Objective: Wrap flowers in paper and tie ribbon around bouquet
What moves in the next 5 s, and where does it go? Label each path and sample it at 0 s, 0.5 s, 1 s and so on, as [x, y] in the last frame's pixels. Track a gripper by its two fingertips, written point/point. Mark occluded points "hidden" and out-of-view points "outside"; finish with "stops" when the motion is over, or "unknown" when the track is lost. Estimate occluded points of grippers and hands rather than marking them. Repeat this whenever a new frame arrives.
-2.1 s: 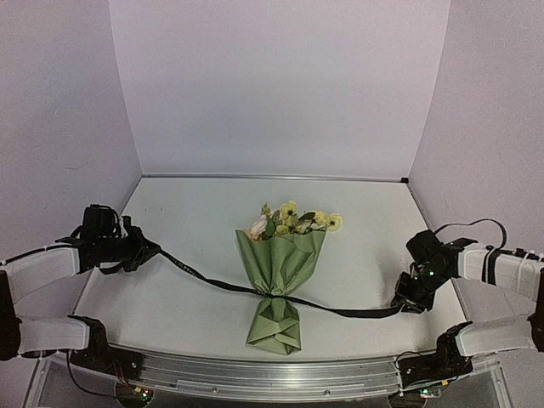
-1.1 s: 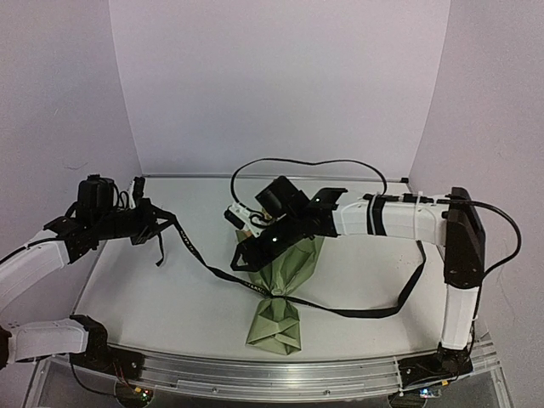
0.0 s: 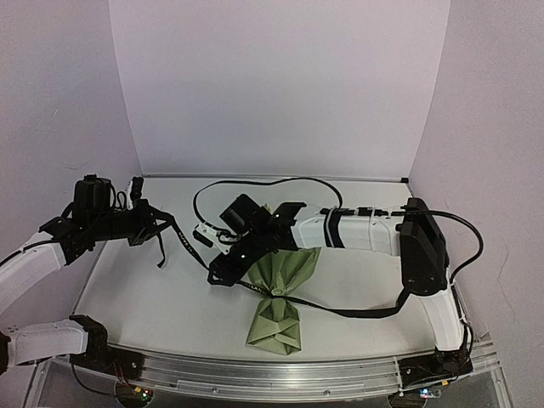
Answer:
black printed ribbon: [291, 298] [291, 298] [292, 299] [294, 300] [295, 301] [298, 301] stops
left gripper: [174, 218]/[173, 222] [172, 225]/[171, 229] [188, 245]/[187, 249] [204, 253]/[203, 256] [218, 254]/[219, 260] [238, 262]/[240, 272] [257, 270]/[261, 285] [270, 277]/[274, 289] [280, 283]/[282, 292] [288, 292]/[290, 299] [296, 301]/[297, 307]
right gripper: [209, 280]/[218, 284] [220, 270]/[226, 275] [251, 278]/[257, 283] [278, 288]/[283, 292] [287, 294]/[292, 298] [291, 301]/[297, 305] [296, 308]/[301, 312] [299, 311]/[304, 316] [309, 311]/[315, 315] [332, 308]/[342, 313] [356, 304]/[370, 311]

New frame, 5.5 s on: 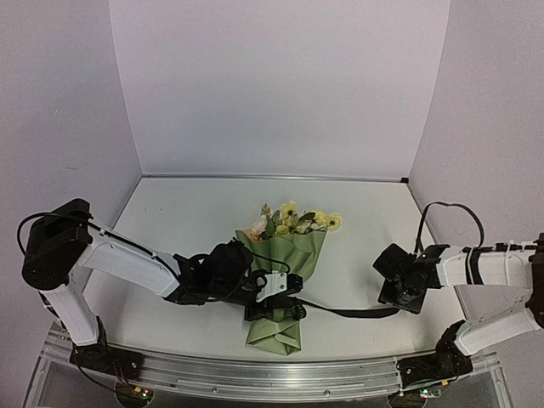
black printed ribbon: [301, 302] [293, 300] [286, 298] [278, 297] [277, 297] [277, 297] [277, 293] [271, 289] [268, 292] stops
left gripper: [304, 309]/[304, 314] [291, 284]/[293, 294] [276, 257]/[281, 272] [262, 230]/[269, 250] [270, 236]/[275, 250] [281, 244]/[282, 253] [283, 240]/[282, 245] [259, 242]/[258, 247] [254, 246]/[252, 251] [259, 246]/[258, 250] [259, 246]/[258, 250]
right gripper: [379, 301]/[397, 309] [352, 281]/[366, 288] [324, 260]/[333, 266] [295, 239]/[300, 244] [293, 244]/[297, 248] [292, 251]/[297, 255] [293, 250]/[298, 254] [277, 243]/[281, 248] [276, 247]/[281, 252] [307, 281]/[317, 286] [296, 313]/[309, 321]

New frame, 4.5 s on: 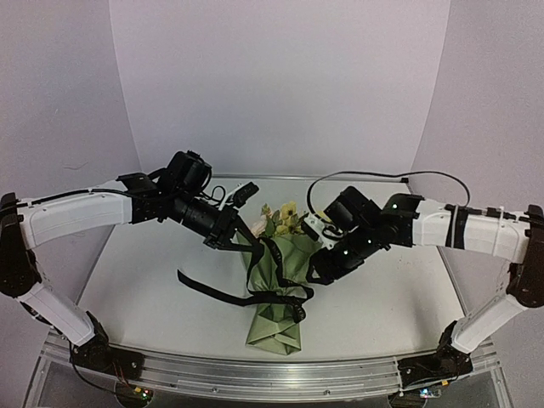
black printed ribbon: [267, 292] [267, 292] [266, 292] [267, 292] [270, 289] [275, 291] [278, 296] [284, 303] [290, 308] [291, 306] [293, 305]
left gripper: [259, 246]/[258, 250] [259, 246]/[258, 250] [259, 245]/[258, 249] [263, 244]/[261, 248] [277, 242]/[276, 246] [289, 255]/[289, 259] [287, 282]/[287, 287] [288, 296]/[287, 305] [295, 295]/[293, 306] [292, 291]/[291, 300] [289, 288]/[289, 294]
right gripper: [308, 279]/[318, 283] [296, 313]/[309, 321] [294, 313]/[304, 321] [293, 309]/[301, 317] [296, 295]/[302, 302] [300, 285]/[305, 291] [304, 286]/[309, 291] [307, 288]/[312, 293] [306, 286]/[311, 290] [299, 285]/[305, 290] [293, 285]/[298, 289]

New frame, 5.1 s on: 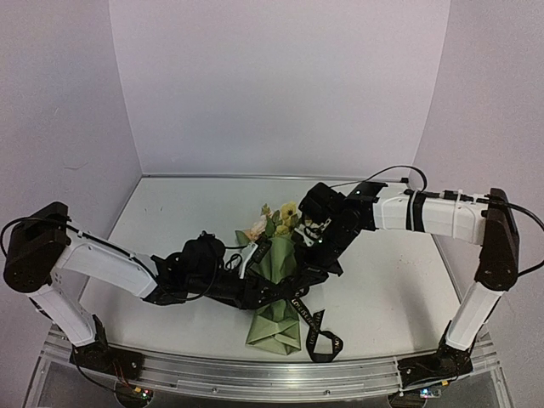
left gripper: [289, 287]/[289, 293] [275, 280]/[277, 295] [277, 291]/[280, 308] [287, 289]/[287, 299] [293, 288]/[292, 295] [291, 284]/[290, 290] [286, 278]/[284, 283] [281, 273]/[279, 277] [278, 274]/[276, 279] [272, 278]/[270, 282] [268, 284]/[267, 288]
right gripper: [292, 285]/[298, 289] [290, 286]/[295, 290] [287, 280]/[292, 285] [285, 281]/[290, 285] [285, 281]/[290, 286] [289, 285]/[296, 292] [296, 292]/[306, 302] [301, 298]/[314, 312] [294, 307]/[311, 320] [294, 302]/[310, 315] [289, 292]/[299, 301]

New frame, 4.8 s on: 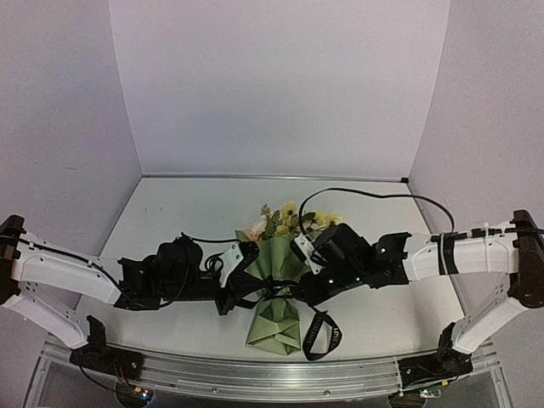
black printed ribbon: [291, 300] [288, 301] [286, 302] [284, 303] [282, 303] stops
left gripper: [269, 282]/[267, 286] [268, 287]/[266, 291] [267, 290]/[266, 295] [267, 289]/[266, 296] [267, 288]/[266, 298] [266, 281]/[264, 295] [266, 276]/[263, 291] [269, 283]/[267, 290] stops
right gripper: [292, 292]/[303, 302] [285, 291]/[293, 299] [279, 289]/[284, 297] [276, 288]/[281, 296] [273, 287]/[278, 294] [270, 285]/[274, 293] stops

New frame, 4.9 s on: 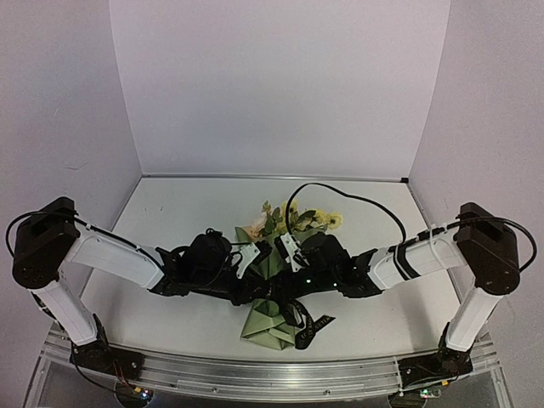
black printed ribbon: [280, 303] [279, 302] [278, 302] [277, 302] [277, 302] [277, 300] [276, 297] [276, 296] [276, 295] [276, 292] [275, 291]
left gripper: [271, 285]/[269, 292] [267, 282]/[265, 290] [262, 279]/[262, 289] [258, 275]/[258, 288] [262, 279]/[260, 289] [264, 281]/[263, 285] [266, 277]/[264, 281] [266, 275]/[264, 280] [266, 275]/[264, 280] [265, 271]/[263, 275] [255, 266]/[253, 270]
right gripper: [270, 283]/[274, 292] [267, 284]/[271, 292] [263, 285]/[268, 293] [260, 286]/[265, 294] [260, 286]/[265, 294] [266, 285]/[272, 295] [282, 286]/[292, 299] [295, 301]/[306, 314] [300, 312]/[308, 323] [306, 309]/[311, 316] [318, 306]/[322, 314]

